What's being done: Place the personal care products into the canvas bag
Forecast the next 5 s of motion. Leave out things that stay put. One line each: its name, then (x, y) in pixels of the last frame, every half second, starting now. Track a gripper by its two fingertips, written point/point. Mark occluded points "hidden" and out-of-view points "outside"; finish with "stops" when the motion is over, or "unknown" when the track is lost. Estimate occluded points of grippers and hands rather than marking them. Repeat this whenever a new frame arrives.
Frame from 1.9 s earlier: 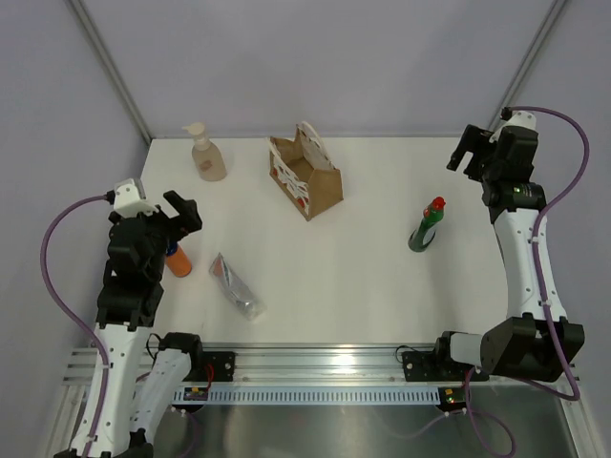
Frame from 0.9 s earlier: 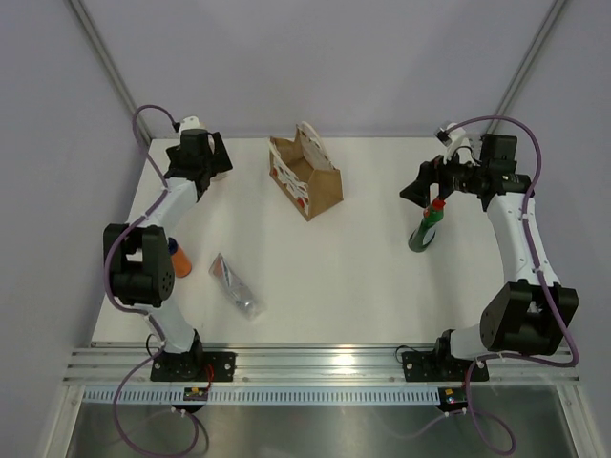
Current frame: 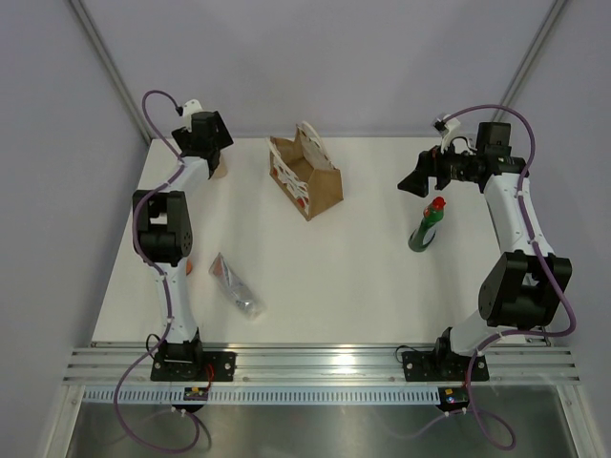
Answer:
beige pump bottle: (207, 155) (209, 153) (215, 163) (222, 165) (240, 133) (265, 116) (287, 129) (294, 142) (294, 140) (293, 132) (309, 141)
brown canvas bag: (306, 177) (306, 177) (306, 177) (306, 177) (306, 177) (306, 177) (306, 177) (306, 172) (304, 164) (302, 156) (302, 157)
robot's left gripper: (194, 149)/(220, 137) (196, 137)/(217, 129) (204, 136)/(217, 133) (207, 146)/(221, 144) (219, 115)/(234, 115) (254, 70)/(270, 72) (287, 107)/(301, 108) (288, 114)/(301, 114) (283, 113)/(296, 112) (281, 97)/(294, 96) (271, 96)/(300, 94)
robot's right gripper: (399, 185)/(416, 172) (399, 187)/(416, 174) (399, 187)/(416, 174) (399, 187)/(416, 174) (398, 191)/(415, 177) (398, 194)/(415, 180) (398, 196)/(414, 183) (398, 197)/(414, 184) (396, 202)/(412, 189) (395, 203)/(410, 191) (395, 209)/(409, 195)

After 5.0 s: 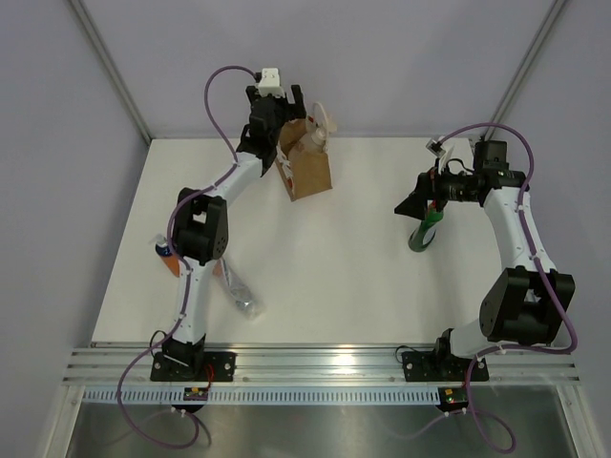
green bottle with red cap: (426, 226) (426, 226) (426, 226) (426, 226) (427, 225) (420, 226) (383, 204) (338, 125) (300, 120) (297, 118) (294, 129)
robot's left gripper: (270, 95)/(299, 94) (253, 77)/(286, 78) (225, 116)/(262, 120) (194, 193)/(229, 191) (188, 211)/(222, 206) (190, 213)/(224, 208) (194, 213)/(227, 208) (200, 211)/(233, 207) (208, 210)/(240, 206) (210, 210)/(242, 207) (214, 211)/(245, 208)
robot's right gripper: (396, 209)/(409, 196) (397, 209)/(411, 195) (419, 195)/(449, 191) (422, 210)/(452, 215) (423, 209)/(446, 217) (420, 209)/(438, 213) (380, 185)/(395, 186) (334, 105)/(346, 109) (290, 100)/(303, 101) (285, 101)/(299, 98) (279, 114)/(293, 111)

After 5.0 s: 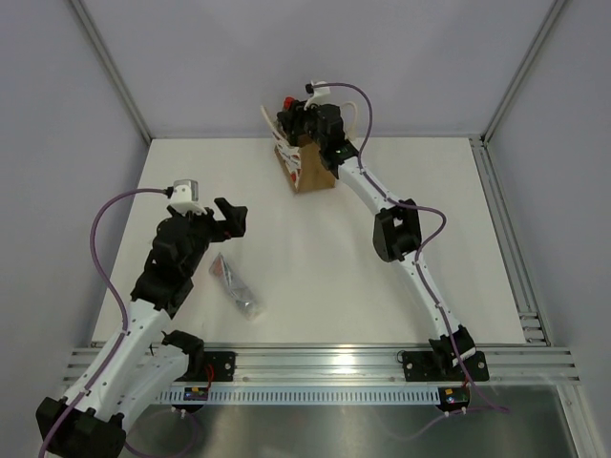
green bottle with red cap: (294, 130) (290, 143) (293, 152) stops
silver tube: (235, 286) (235, 286) (235, 286) (235, 286) (235, 286) (235, 286) (236, 282) (244, 238) (277, 128) (301, 91) (302, 98)
robot's left gripper: (214, 210)/(245, 207) (217, 211)/(248, 209) (215, 210)/(246, 207) (212, 213)/(242, 211) (229, 263)/(259, 251) (224, 293)/(253, 279) (234, 280)/(244, 275) (242, 239)/(250, 238) (278, 117)/(286, 117) (305, 72)/(312, 73) (304, 88)/(311, 89)
robot's right gripper: (278, 115)/(293, 111) (275, 132)/(288, 128) (260, 137)/(281, 125) (262, 136)/(275, 111) (308, 218)/(311, 195) (317, 225)/(323, 205) (336, 209)/(346, 192) (345, 203)/(354, 188) (349, 201)/(359, 186) (351, 207)/(361, 194) (352, 207)/(361, 194)

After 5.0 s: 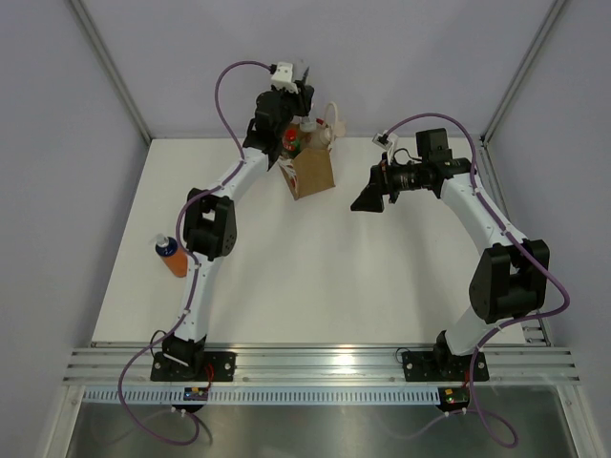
silver tube: (303, 97) (300, 109) (298, 121) (298, 129) stops
orange bottle with blue cap: (174, 257) (174, 257) (174, 257) (174, 257) (174, 257) (174, 257) (174, 257) (175, 253) (193, 232) (269, 150) (301, 114)
robot's left gripper: (304, 87)/(311, 88) (300, 103)/(307, 104) (291, 99)/(304, 101) (284, 93)/(306, 98) (249, 68)/(282, 73) (166, 196)/(200, 178) (160, 272)/(187, 251) (162, 252)/(183, 237) (178, 237)/(196, 229) (256, 145)/(273, 144) (290, 107)/(307, 107)
robot's right gripper: (352, 207)/(361, 194) (353, 205)/(363, 192) (353, 206)/(363, 194) (353, 206)/(362, 194) (356, 210)/(364, 195) (338, 234)/(343, 214) (334, 238)/(339, 218) (336, 243)/(341, 224) (335, 242)/(340, 223) (345, 228)/(353, 211) (351, 223)/(360, 206)

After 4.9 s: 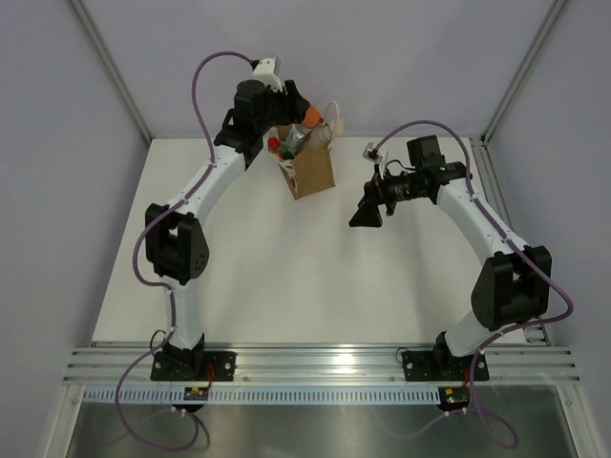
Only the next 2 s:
orange bottle with blue cap: (302, 111) (300, 138) (300, 151) stops
robot's left gripper: (290, 103)/(307, 103) (291, 135)/(307, 137) (292, 147)/(308, 149) (289, 133)/(313, 136) (279, 111)/(309, 116)
robot's right gripper: (350, 223)/(358, 206) (354, 223)/(363, 207) (353, 223)/(362, 207) (353, 222)/(362, 206) (359, 209)/(378, 196)

